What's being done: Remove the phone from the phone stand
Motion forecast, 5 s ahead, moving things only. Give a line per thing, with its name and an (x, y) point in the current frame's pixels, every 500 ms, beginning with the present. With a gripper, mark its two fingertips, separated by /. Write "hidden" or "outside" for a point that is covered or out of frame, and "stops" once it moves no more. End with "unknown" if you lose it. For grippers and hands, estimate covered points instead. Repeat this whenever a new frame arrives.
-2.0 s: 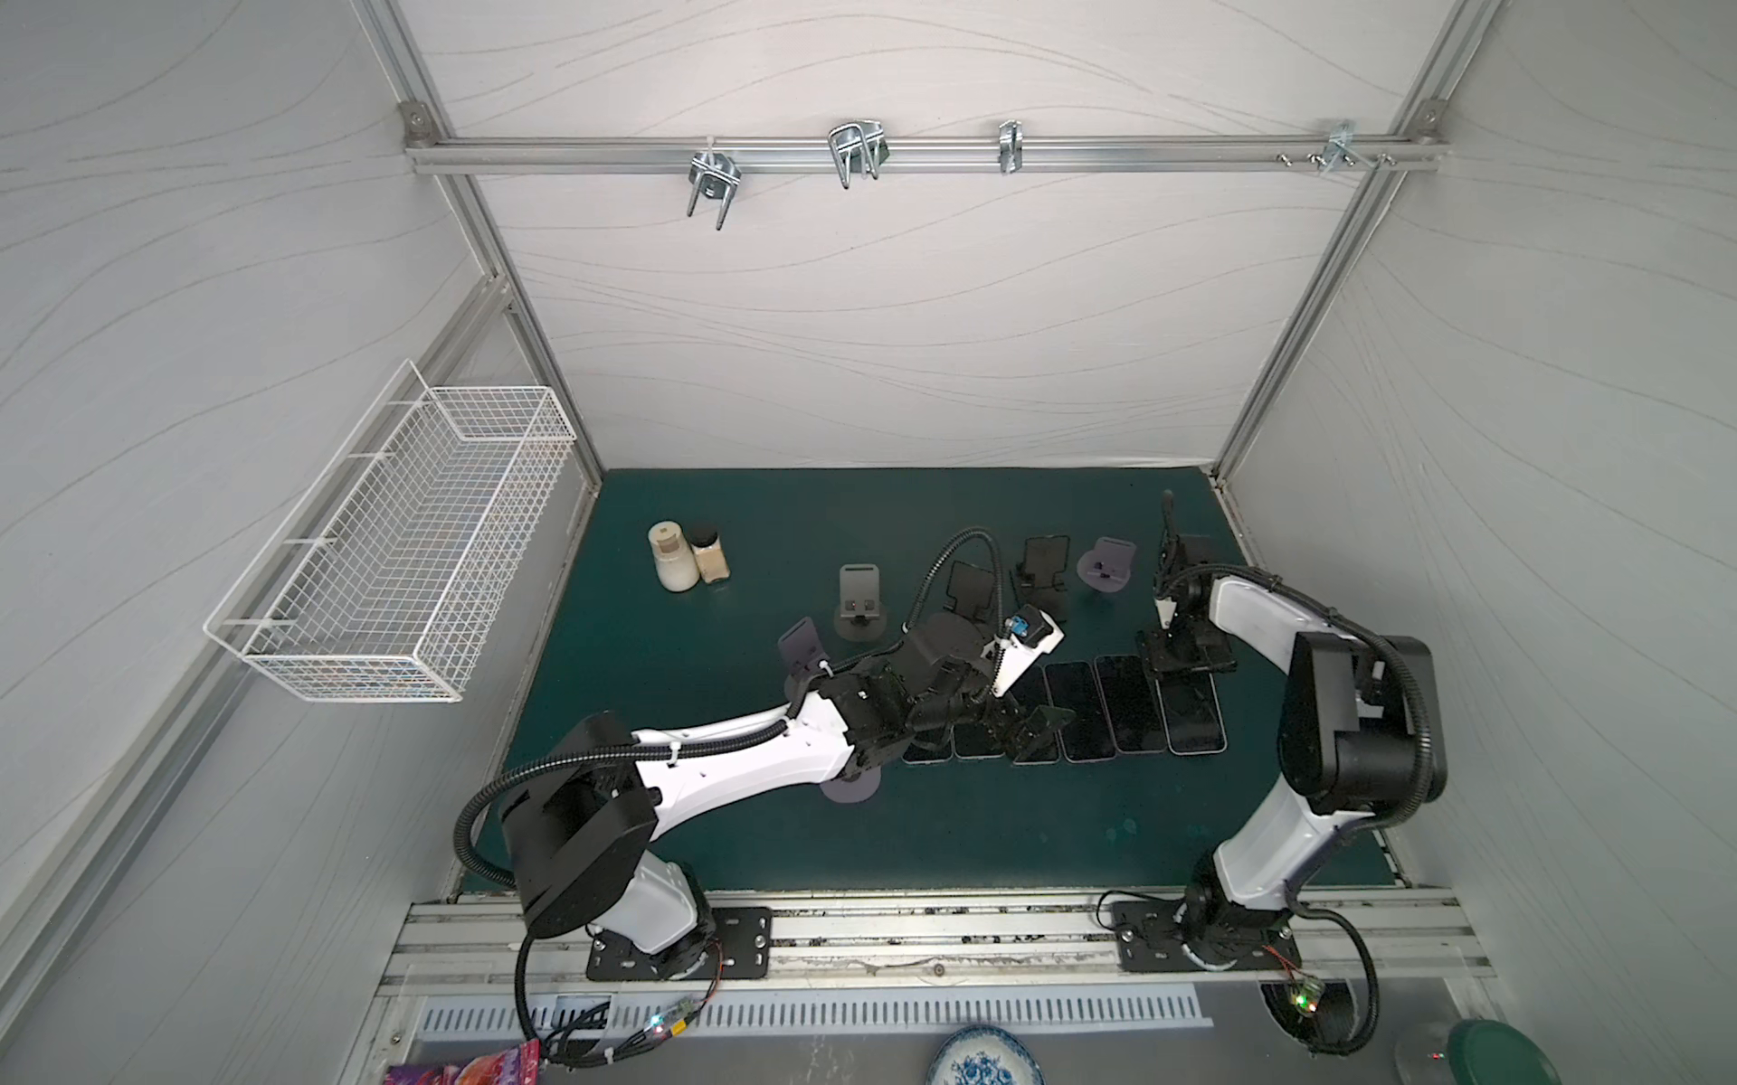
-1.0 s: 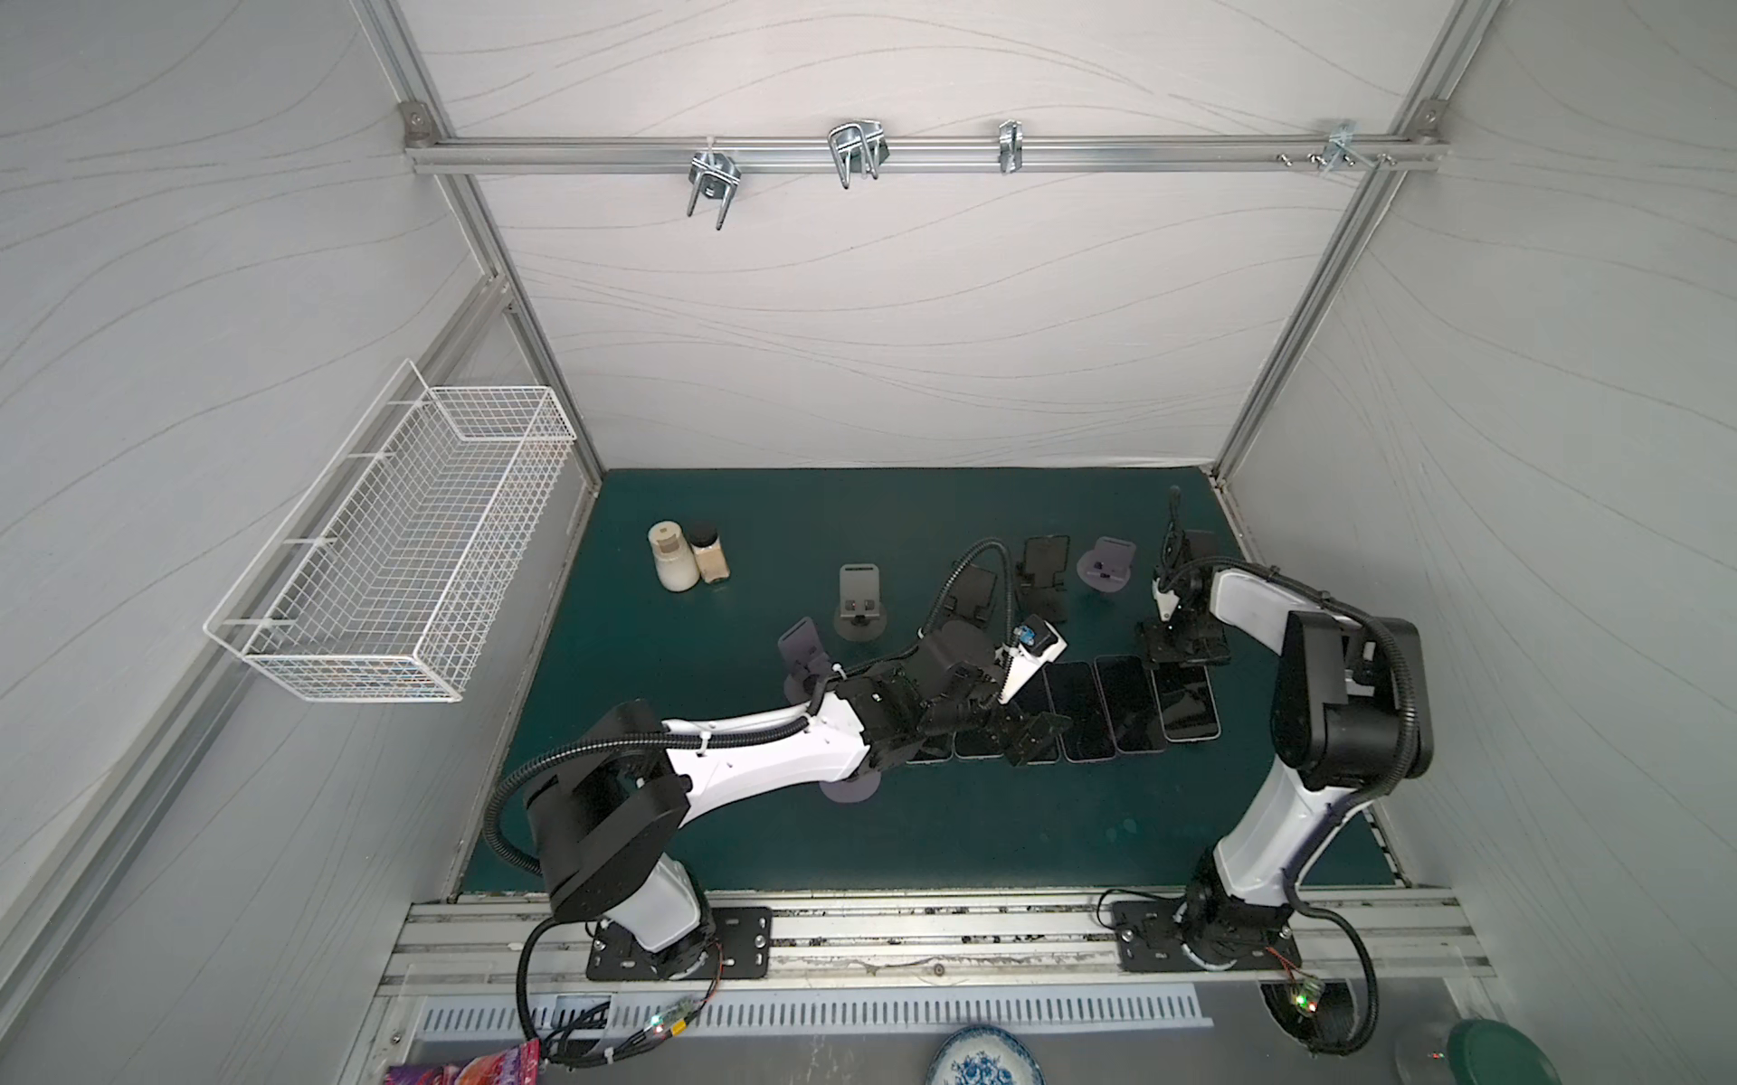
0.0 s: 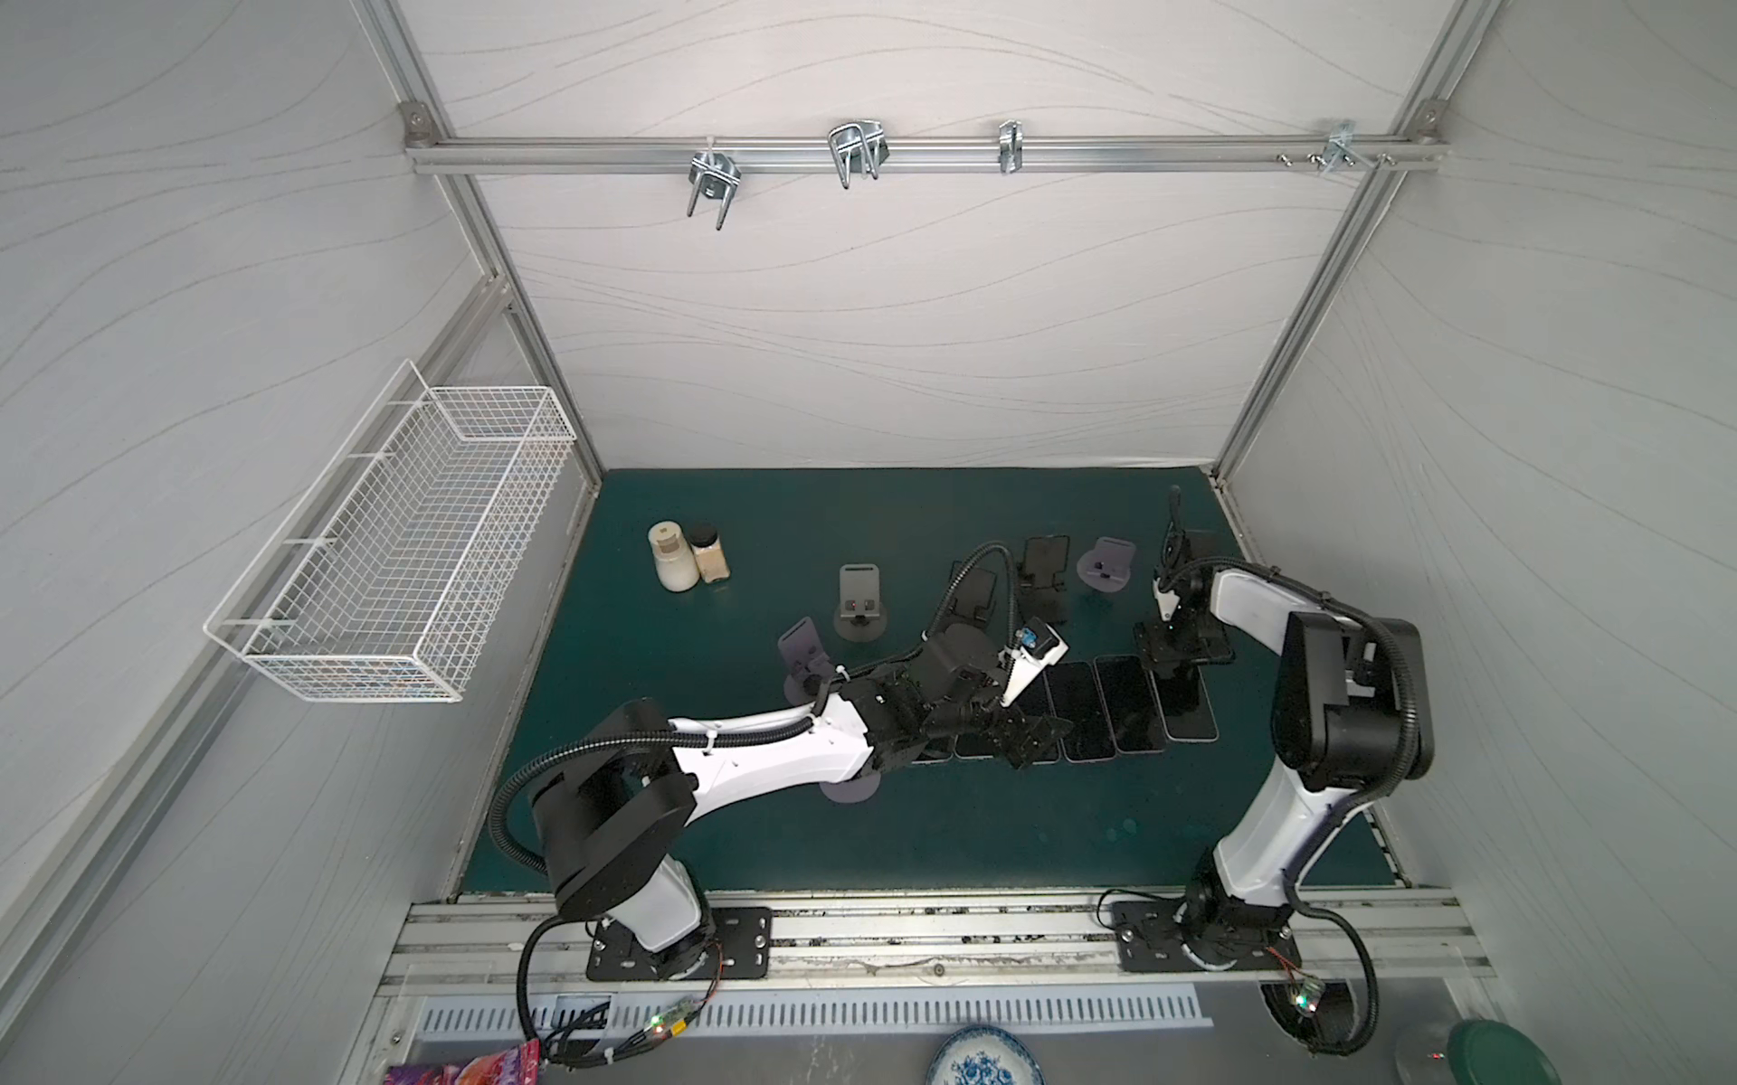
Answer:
left gripper: (1072, 724)/(1034, 762) (1072, 724)/(1034, 762) (1072, 724)/(1034, 762) (1072, 724)/(1034, 762) (1072, 724)/(1034, 762) (1072, 724)/(1034, 762) (1072, 724)/(1034, 762) (1048, 708)/(1013, 743) (978, 643)/(953, 686) (787, 620)/(764, 637) (713, 627)/(690, 633)
right gripper: (1154, 670)/(1191, 670) (1164, 681)/(1183, 678) (1187, 640)/(1213, 660) (1176, 639)/(1210, 661) (1168, 647)/(1206, 664) (1167, 648)/(1205, 665) (1164, 648)/(1205, 665) (1181, 615)/(1208, 636) (1172, 576)/(1185, 604) (1114, 601)/(1128, 616) (1102, 626)/(1121, 632)

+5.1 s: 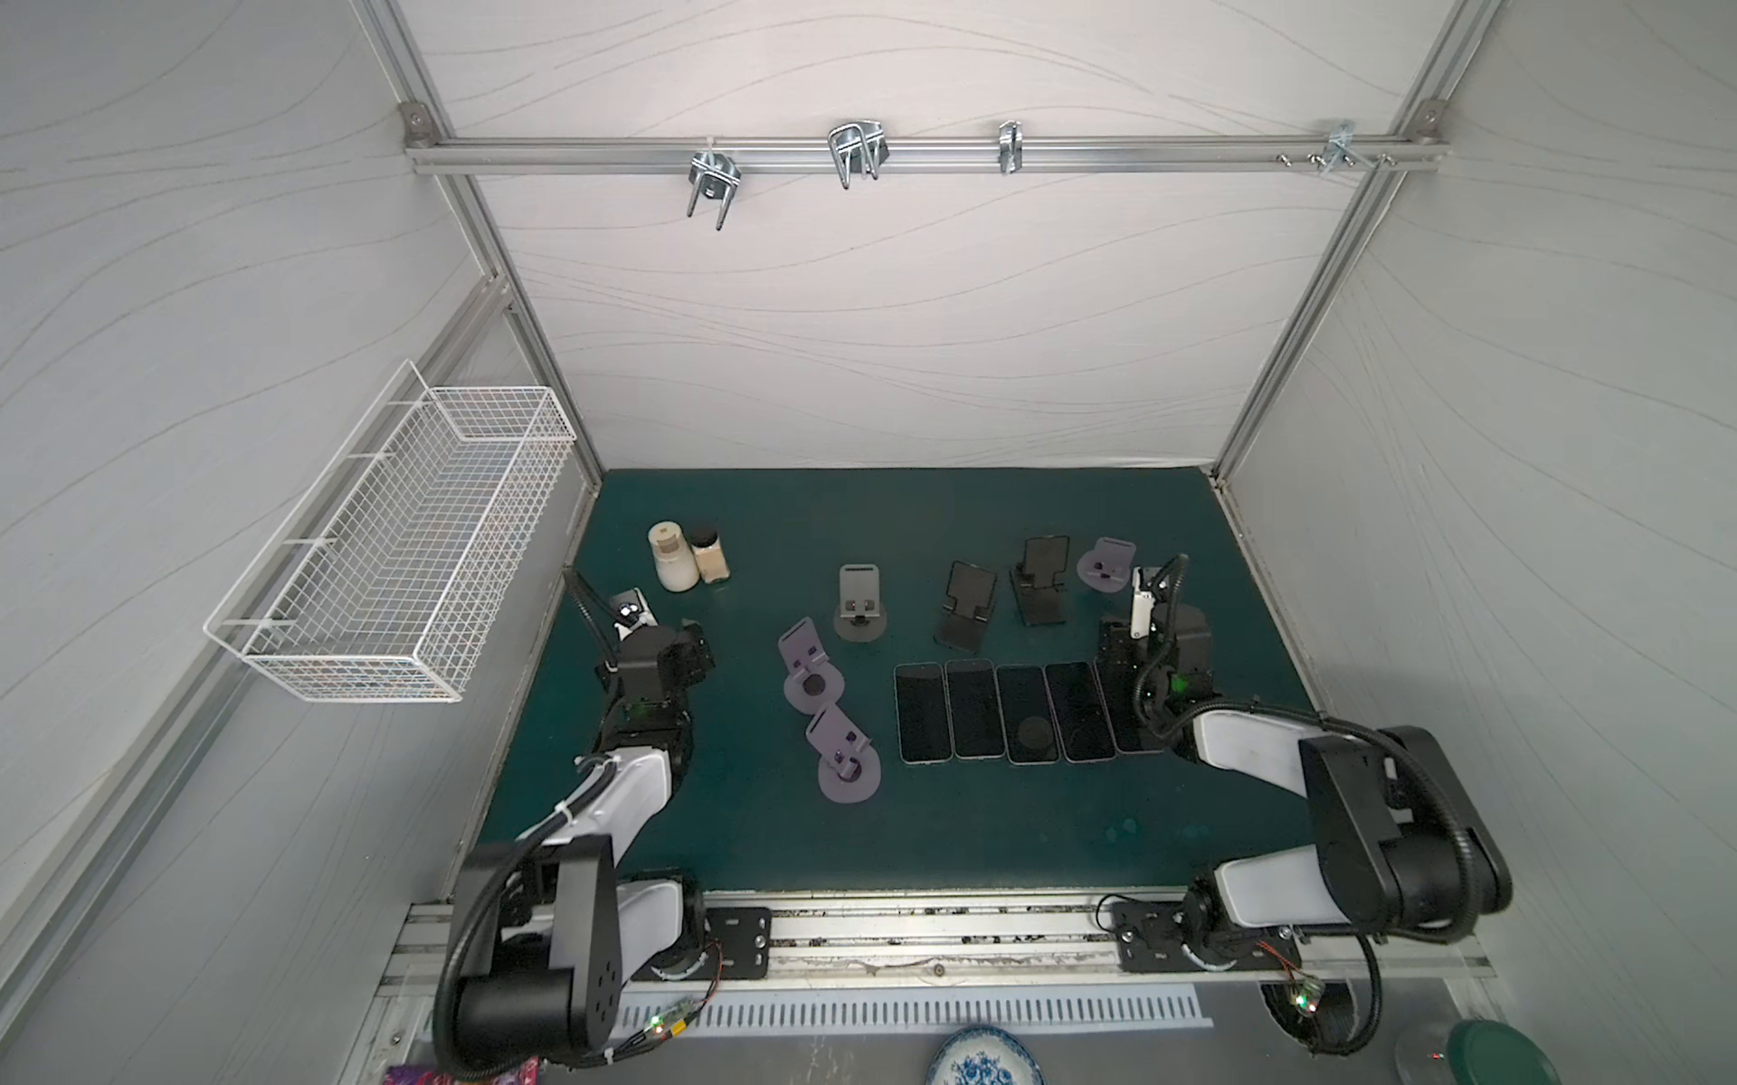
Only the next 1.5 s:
left gripper: (703, 627)/(681, 632) (719, 618)/(695, 627) (744, 613)/(714, 616) (744, 613)/(714, 616)

